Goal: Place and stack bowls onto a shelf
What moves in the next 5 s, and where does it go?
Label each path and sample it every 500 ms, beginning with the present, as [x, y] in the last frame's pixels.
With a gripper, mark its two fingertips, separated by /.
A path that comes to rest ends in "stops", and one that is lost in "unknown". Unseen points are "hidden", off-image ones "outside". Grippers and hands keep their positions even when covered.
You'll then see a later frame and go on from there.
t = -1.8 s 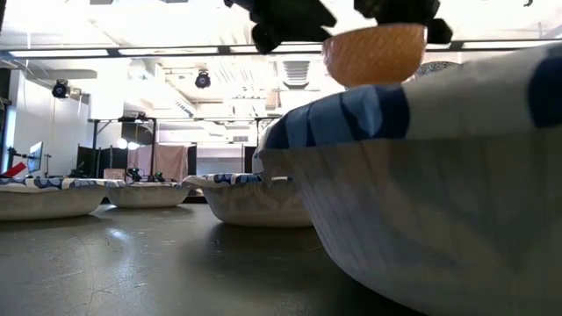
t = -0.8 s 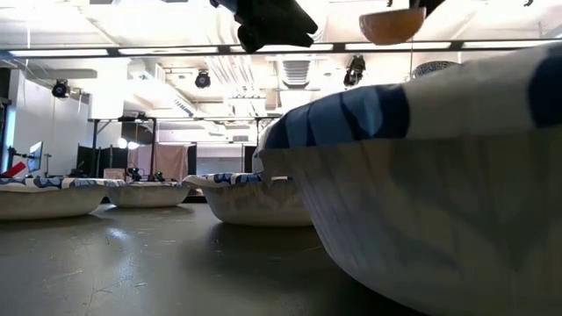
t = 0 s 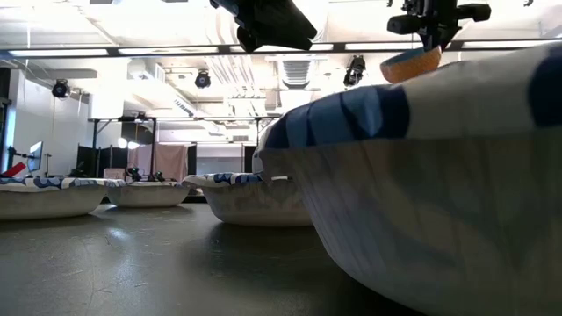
orange ceramic bowl: [411, 67] [418, 61] [427, 68] [431, 67] [441, 74] stops
left gripper: [316, 33]/[311, 47] [313, 39]/[308, 52] [311, 40]/[307, 53] [311, 40]/[306, 54] [309, 42]/[304, 56] [293, 59]/[288, 71] [281, 71]/[277, 83] outside outside outside outside
right gripper: [428, 55]/[434, 57] [438, 48]/[445, 51] [446, 57]/[453, 58] [450, 55]/[457, 57] [454, 63]/[461, 65] [443, 58]/[455, 59] [429, 47]/[444, 47] [419, 32]/[428, 33] [408, 17]/[413, 19] [408, 8]/[413, 9] [410, 4]/[414, 4]

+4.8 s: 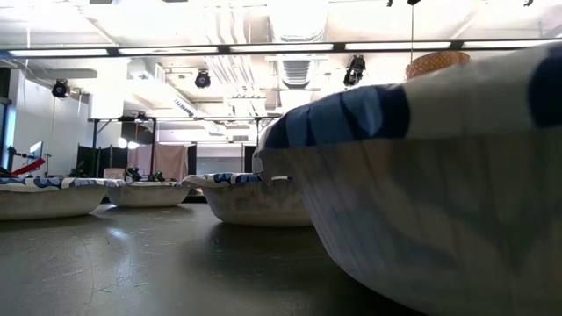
red patterned ceramic bowl: hidden hidden [149, 13] [263, 14] hidden hidden hidden hidden hidden hidden hidden

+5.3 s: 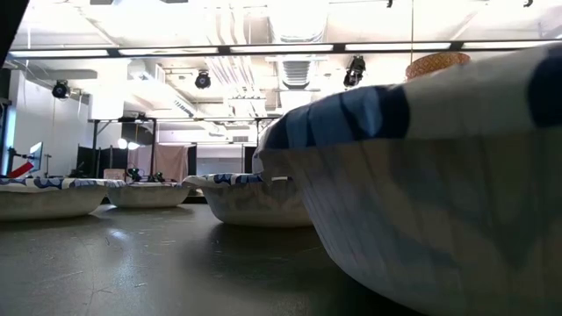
red patterned ceramic bowl: hidden hidden [428, 0] [426, 2] [427, 13] [420, 14] [428, 34] [436, 53] stops
left gripper: outside outside outside outside outside [360, 4]/[344, 4] [356, 7]/[341, 8] [349, 14]/[335, 14] [341, 21]/[328, 21] stops
right gripper: outside outside outside outside outside [412, 12]/[416, 8] [414, 35]/[419, 32] [415, 55]/[421, 52] [414, 63]/[420, 60] [415, 60]/[422, 57] [417, 53]/[425, 51]

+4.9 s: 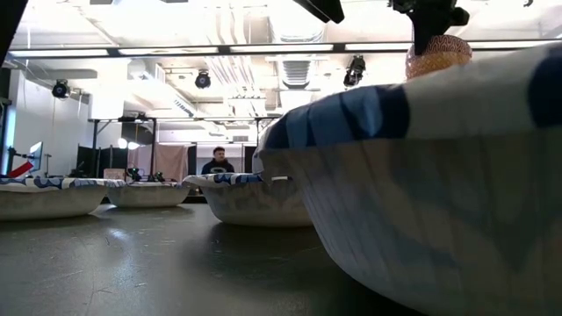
blue and white paper bowl: [267, 199] [267, 199] [267, 199] [267, 199] [267, 199] [267, 199] [267, 199] [267, 199] [262, 195] [257, 190] [277, 140]
left gripper: [340, 23]/[327, 23] [335, 25]/[323, 25] [335, 25]/[323, 25] [319, 38]/[308, 41] [244, 96]/[233, 96] [233, 124]/[223, 124] [240, 142]/[231, 144] [248, 160]/[239, 163] [247, 187]/[241, 192] [247, 213]/[242, 221] [277, 123]/[272, 126]
right gripper: [416, 55]/[424, 53] [419, 46]/[429, 46] [417, 32]/[424, 35] [414, 30]/[419, 32] outside outside outside [422, 9]/[428, 11] stops

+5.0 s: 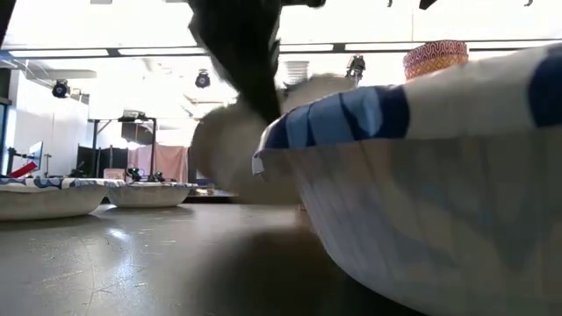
blue and white paper bowl: [277, 140] [328, 37] [332, 56] [336, 75] [341, 91] [346, 100] [347, 100] [347, 100] hidden hidden hidden
blue and white paper bowl: [448, 179] [448, 179] [448, 179] [448, 179] [448, 179] [448, 179] [448, 179] [448, 179] [448, 179] [446, 180] [442, 158]
left gripper: [277, 123]/[272, 126] [322, 29]/[319, 34] [330, 50]/[326, 55] [337, 71]/[334, 75] [345, 89]/[340, 93] [350, 81]/[342, 84] [358, 39]/[350, 48] [368, 52]/[354, 69] [367, 145]/[338, 156] [369, 184]/[356, 189] [380, 152]/[368, 157]
right gripper: [420, 8]/[424, 10] [407, 6]/[412, 8] outside outside outside outside outside outside outside outside outside

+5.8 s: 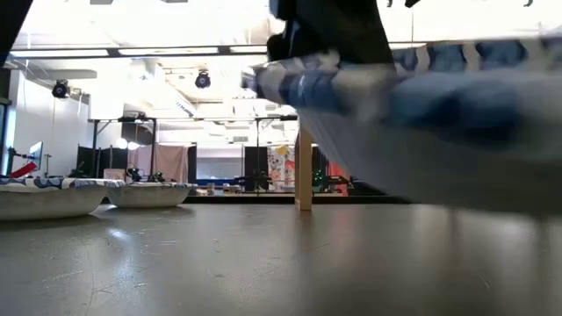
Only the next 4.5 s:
blue and white paper bowl: [435, 123] [404, 91] [379, 56] [381, 38] [403, 16] [405, 21] [383, 36] [360, 53] [350, 69] [342, 82]
left gripper: [397, 101]/[388, 105] [368, 68]/[362, 73] [346, 35]/[342, 40] [347, 21]/[344, 25] [361, 5]/[356, 9] [347, 3]/[341, 7] outside outside outside outside
right gripper: [406, 5]/[410, 7] [410, 6]/[414, 8] [413, 9]/[417, 11] [389, 8]/[400, 5] outside [395, 11]/[401, 9] [382, 24]/[387, 21] [368, 42]/[373, 37] [360, 58]/[366, 54] [355, 71]/[360, 68]

